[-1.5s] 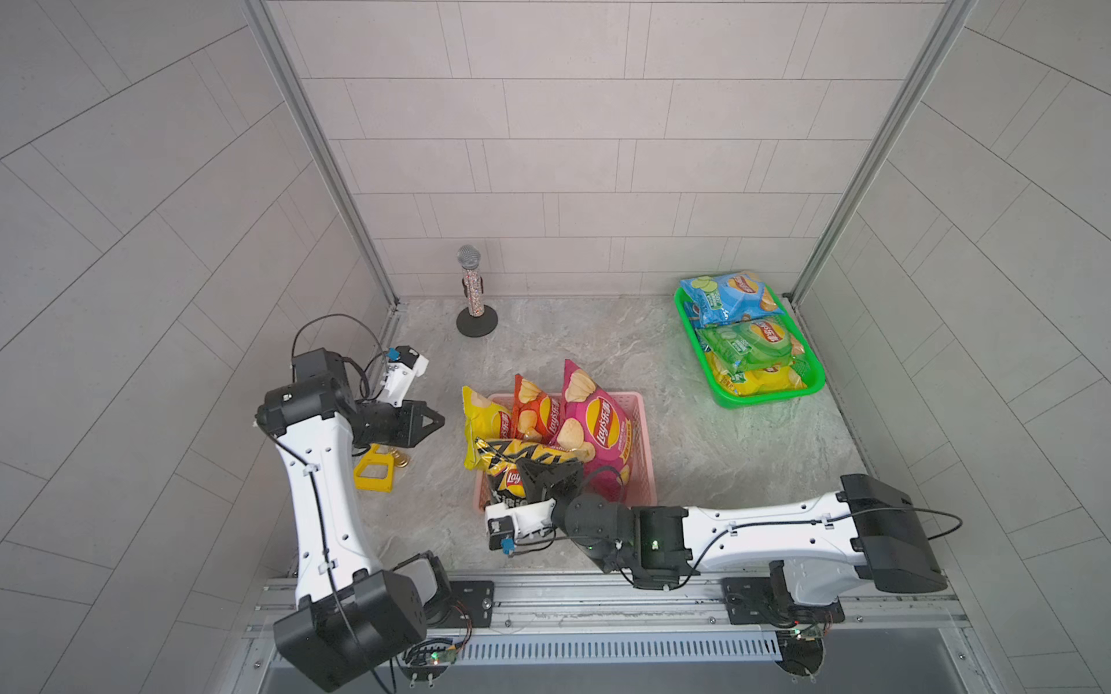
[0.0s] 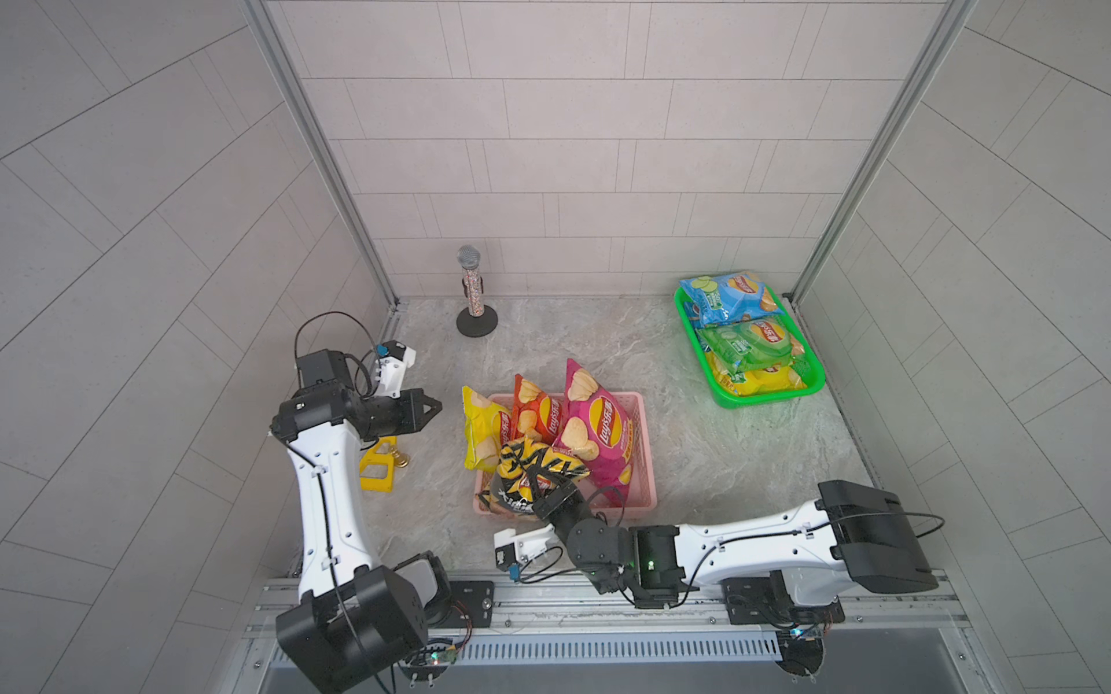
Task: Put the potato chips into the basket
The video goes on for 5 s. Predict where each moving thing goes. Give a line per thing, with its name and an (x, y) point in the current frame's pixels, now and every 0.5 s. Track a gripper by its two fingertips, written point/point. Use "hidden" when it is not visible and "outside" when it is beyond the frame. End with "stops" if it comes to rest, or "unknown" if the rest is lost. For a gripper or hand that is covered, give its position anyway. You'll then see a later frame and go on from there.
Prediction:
black chip bag: (533, 475) (534, 474) (540, 463) (544, 455) (545, 454) (544, 455) (539, 466) stops
left gripper: (443, 404)/(441, 409) (446, 404)/(446, 409) (458, 431)/(456, 438) (467, 444)/(464, 450) (471, 434)/(469, 440) (470, 427)/(468, 432) stops
right gripper: (528, 475)/(538, 470) (529, 472)/(539, 466) (536, 456)/(546, 451) (540, 444)/(551, 440) (541, 440)/(552, 437) (540, 443)/(550, 439) (531, 464)/(541, 458) (528, 473)/(539, 467) (532, 468)/(543, 463) (536, 463)/(547, 458) (528, 440)/(548, 435)

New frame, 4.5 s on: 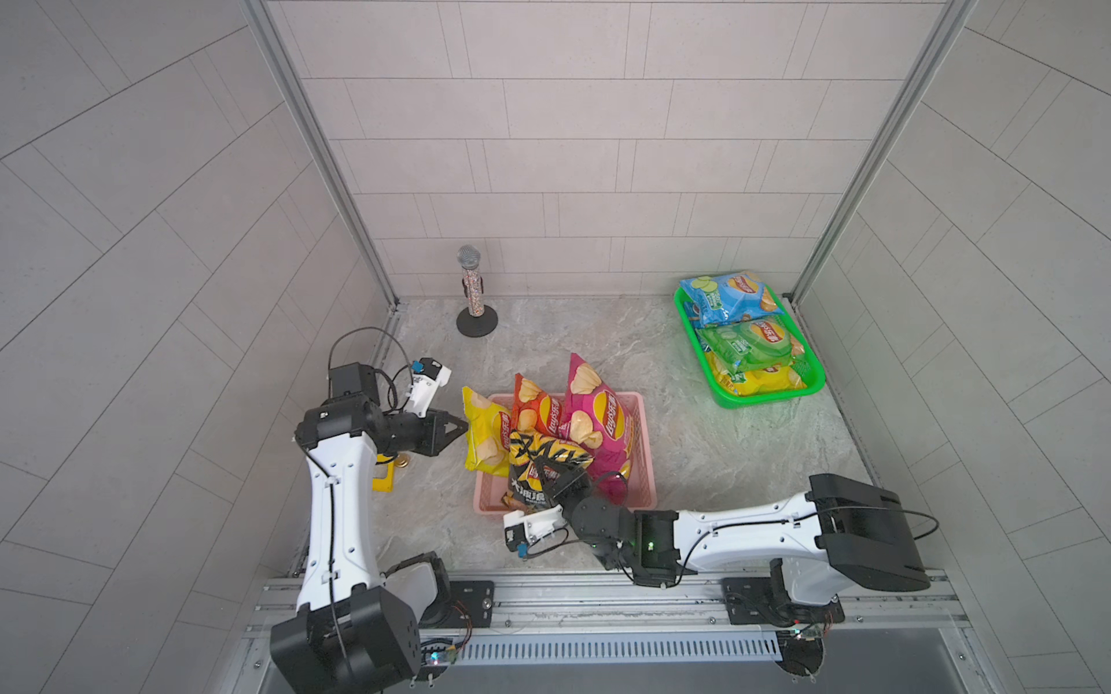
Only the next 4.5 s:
black chip bag: (547, 468) (542, 465) (543, 471) (543, 472) (545, 475) (551, 466) (561, 430) (568, 408) stops
pink basket: (564, 455) (564, 455) (564, 455) (564, 455) (566, 456) (571, 447) (581, 418) (587, 401) stops
yellow chip bag: (486, 432) (486, 432) (486, 432) (486, 432) (485, 436) (491, 429) (507, 395) (517, 375) stops
red chip bag: (536, 411) (538, 411) (538, 413) (538, 413) (537, 416) (540, 408) (553, 377) (561, 359) stops
pink chip bag: (595, 423) (597, 426) (597, 430) (597, 430) (597, 430) (601, 420) (612, 393) (618, 376) stops
left gripper: (469, 425)/(467, 430) (469, 425)/(467, 430) (471, 420)/(470, 426) (462, 413)/(462, 422) (456, 409)/(456, 420) (460, 411)/(460, 421) (464, 413)/(464, 424) (472, 411)/(472, 423) (479, 399)/(483, 419) (483, 392)/(490, 416)
right gripper: (536, 463)/(547, 458) (528, 440)/(548, 435) (597, 369)/(605, 375) (635, 409)/(641, 417) (647, 451)/(653, 460) (644, 437)/(649, 447) (647, 403)/(649, 415) (664, 377)/(668, 393) (704, 400)/(707, 415) (727, 413)/(731, 429)

